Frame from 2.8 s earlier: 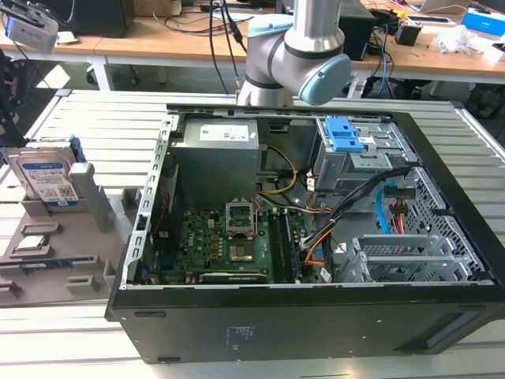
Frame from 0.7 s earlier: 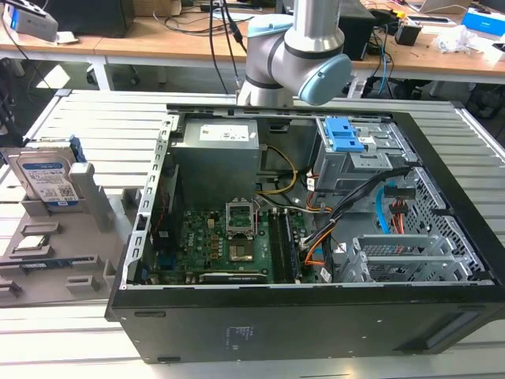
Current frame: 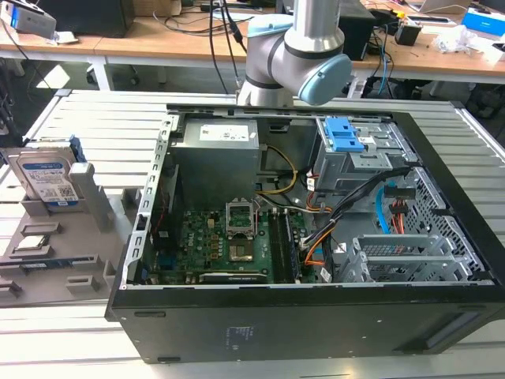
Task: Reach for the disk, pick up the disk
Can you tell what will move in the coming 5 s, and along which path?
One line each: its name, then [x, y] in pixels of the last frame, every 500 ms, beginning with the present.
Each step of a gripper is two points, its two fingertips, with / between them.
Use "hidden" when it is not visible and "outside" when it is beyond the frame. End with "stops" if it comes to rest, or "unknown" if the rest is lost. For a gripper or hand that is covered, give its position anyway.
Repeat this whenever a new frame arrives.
gripper: [10, 135]/[10, 135] [10, 135]/[10, 135] [10, 135]/[10, 136] [10, 135]/[10, 136] [11, 136]/[10, 136] [11, 136]/[11, 137] [12, 137]/[11, 137] [12, 137]/[12, 137] [12, 136]/[11, 137] [16, 130]/[7, 143] [20, 123]/[5, 144]

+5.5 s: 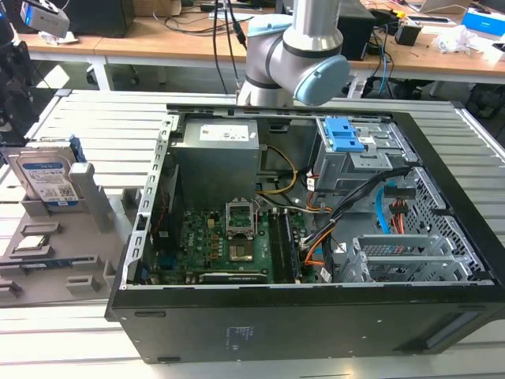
gripper: [28, 112]/[14, 131] [28, 115]/[14, 133] [28, 121]/[15, 139] [26, 122]/[13, 140] [24, 129]/[11, 148] [27, 136]/[14, 154] [30, 140]/[17, 158] [33, 145]/[21, 163] [34, 146]/[21, 164] [32, 150]/[24, 162] [32, 151]/[24, 162]

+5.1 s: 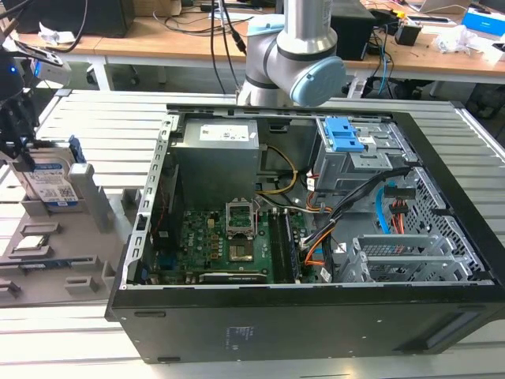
hard disk in blue caddy: [50, 177] [49, 176] [49, 176] [49, 176] [48, 174] [46, 170] [44, 166] [42, 162] [39, 156] [36, 150] [34, 145]
gripper: [32, 151]/[24, 162] [32, 151]/[24, 162] [31, 151]/[24, 162] [31, 151]/[23, 161] [29, 148]/[22, 159] [27, 144]/[19, 154] [24, 138]/[16, 148] [21, 133]/[13, 143] [18, 127]/[9, 137] [15, 121]/[6, 132] [11, 114]/[2, 125]

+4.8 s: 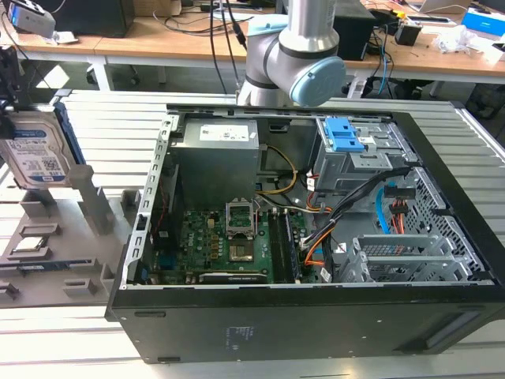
hard disk in blue caddy: [35, 148] [32, 140] [29, 133] [26, 126] [24, 120] [21, 115] [17, 107] [12, 94] [8, 86] [4, 76] [1, 66]
gripper: [13, 118]/[4, 128] [9, 109]/outside [4, 100]/outside [0, 94]/outside outside outside outside outside outside outside outside

